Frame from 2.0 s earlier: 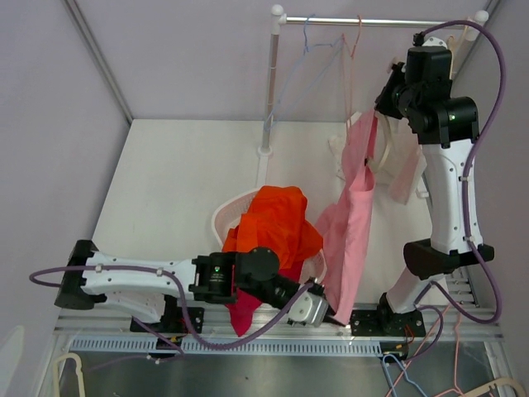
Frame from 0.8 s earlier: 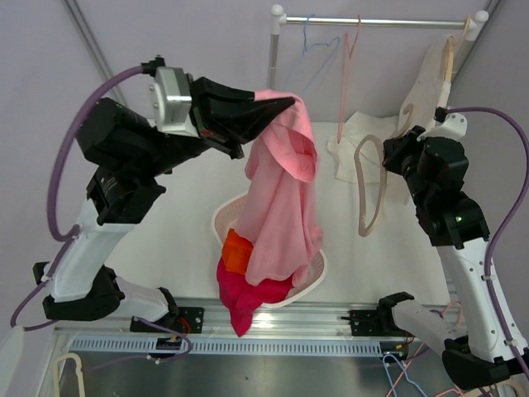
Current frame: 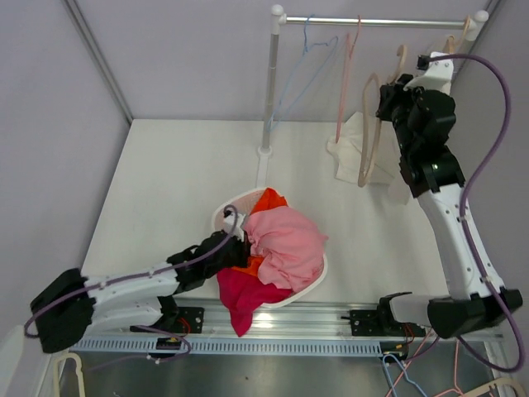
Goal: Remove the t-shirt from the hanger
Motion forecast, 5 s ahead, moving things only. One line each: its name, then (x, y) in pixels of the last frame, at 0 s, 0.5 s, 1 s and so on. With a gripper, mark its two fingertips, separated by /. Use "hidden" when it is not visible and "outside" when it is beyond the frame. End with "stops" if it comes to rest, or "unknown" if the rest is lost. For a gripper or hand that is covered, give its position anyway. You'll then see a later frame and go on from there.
pink t-shirt: (288, 246) (309, 249) (304, 249) (301, 249) stops
beige plastic hanger: (374, 123) (362, 100) (363, 82) (360, 75) (370, 77) (365, 79) stops
white laundry basket: (269, 248) (288, 249) (284, 251) stops
orange t-shirt: (269, 233) (287, 233) (282, 236) stops
crimson t-shirt: (252, 287) (264, 290) stops
robot's left gripper: (256, 247)/(256, 247) (285, 253)/(285, 253) (268, 250)/(274, 253) (246, 233)/(270, 246) (226, 217)/(251, 233) (220, 222)/(243, 239) (218, 219)/(243, 236) (216, 217)/(242, 233) (219, 214)/(245, 230) (227, 210)/(253, 226) (226, 209)/(253, 225)
robot's right gripper: (386, 87)/(386, 87) (366, 70)/(366, 70) (372, 39)/(372, 39) (364, 46)/(364, 46) (368, 55)/(389, 58) (449, 36)/(473, 45) (423, 61)/(442, 66) (418, 65)/(436, 69) (438, 52)/(458, 57) (442, 58)/(460, 63) (446, 62)/(448, 63)

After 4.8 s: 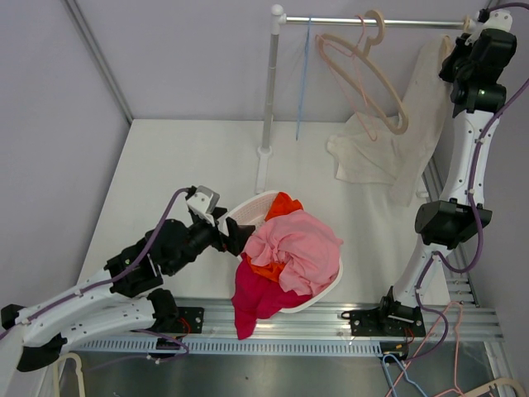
cream t-shirt: (397, 139) (397, 132) (382, 163) (373, 184) (373, 190) (371, 201) (375, 196) (369, 192) (362, 202) (300, 224) (242, 229)
light wooden hanger: (449, 76) (449, 65) (431, 109) (427, 143) (432, 156) (432, 160) (434, 152) (436, 167) (439, 181) (433, 160) (420, 140)
robot's left gripper: (227, 209)/(254, 225) (229, 210)/(254, 228) (258, 229)/(278, 256) (330, 233)/(346, 271) (375, 229)/(393, 263) (373, 265)/(373, 265) (353, 269)/(353, 269) (370, 197)/(370, 197) (383, 160)/(383, 160) (317, 154)/(317, 154) (253, 119)/(253, 119)
robot's right gripper: (447, 63)/(449, 63) (448, 49)/(450, 49) (420, 113)/(422, 113) (425, 139)/(427, 141) (438, 144)/(440, 146) (448, 137)/(449, 140) (431, 133)/(432, 135) (422, 146)/(423, 147) (438, 153)/(440, 154) (427, 127)/(429, 128) (422, 111)/(424, 112)

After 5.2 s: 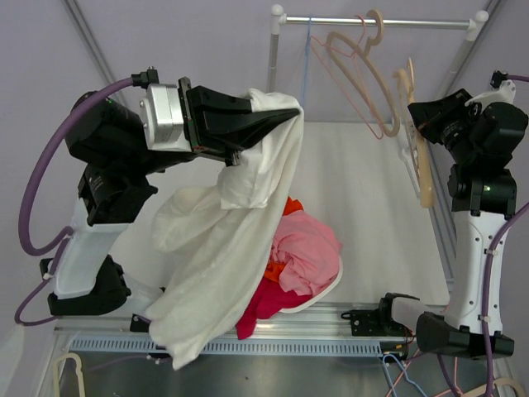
beige plastic hanger: (365, 79) (351, 75) (356, 74) (354, 74) stops
cream t-shirt: (226, 227) (267, 207) (251, 221) (277, 249) (271, 265) (271, 265) (271, 265) (271, 265) (271, 265) (269, 268) (262, 272)
light wooden hanger: (416, 134) (406, 122) (416, 96) (417, 85) (414, 80) (409, 80) (410, 80) (406, 79) (403, 79) (403, 78) (399, 76)
pink wire hanger: (350, 79) (337, 79) (340, 78) (341, 77) (343, 79) (341, 79) (345, 78) stops
robot's left gripper: (292, 105)/(292, 105) (226, 81)/(226, 81) (281, 77)/(281, 77) (328, 154)/(328, 154) (265, 224)/(265, 224) (250, 203)/(276, 208) (208, 164)/(238, 168) (212, 239)/(238, 235) (223, 293)/(244, 284) (234, 299)/(249, 290) (230, 281)/(245, 277)
robot's right gripper: (413, 105)/(414, 106) (401, 96)/(402, 96) (411, 75)/(412, 76) (427, 49)/(427, 50) (418, 54)/(419, 55) (422, 48)/(435, 69) (413, 69)/(442, 87) (358, 167)/(387, 166) (300, 226)/(320, 217) (278, 257)/(300, 246) (280, 261)/(280, 261)

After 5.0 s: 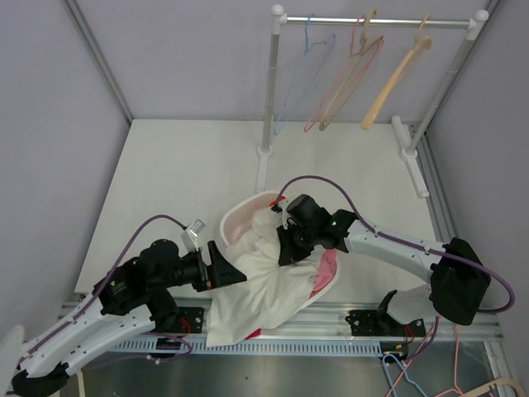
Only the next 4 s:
pink t-shirt: (299, 256) (294, 253) (295, 260) (271, 250) (239, 233) stops
cream t-shirt: (263, 276) (255, 210) (266, 253) (243, 240) (217, 218) (223, 215) (227, 214) stops
white laundry basket: (280, 251) (274, 251) (274, 251) (250, 239) (219, 222) stops
orange t-shirt: (277, 237) (272, 239) (270, 236) (248, 224) (220, 206) stops
crimson t-shirt: (264, 294) (252, 293) (252, 294) (231, 282) (201, 262) stops
robot's left gripper: (230, 282)/(246, 277) (223, 275)/(240, 273) (219, 272)/(237, 271) (213, 260)/(232, 261) (205, 258)/(224, 260) (204, 252)/(226, 255) (203, 236)/(228, 242) (195, 238)/(220, 243) (198, 239)/(224, 244)
robot's right gripper: (281, 263)/(281, 263) (265, 195)/(265, 195) (278, 245)/(278, 245) (255, 250)/(255, 250) (226, 220)/(236, 218) (247, 198)/(265, 194) (312, 206)/(340, 203) (330, 231)/(356, 231) (331, 230)/(358, 231)

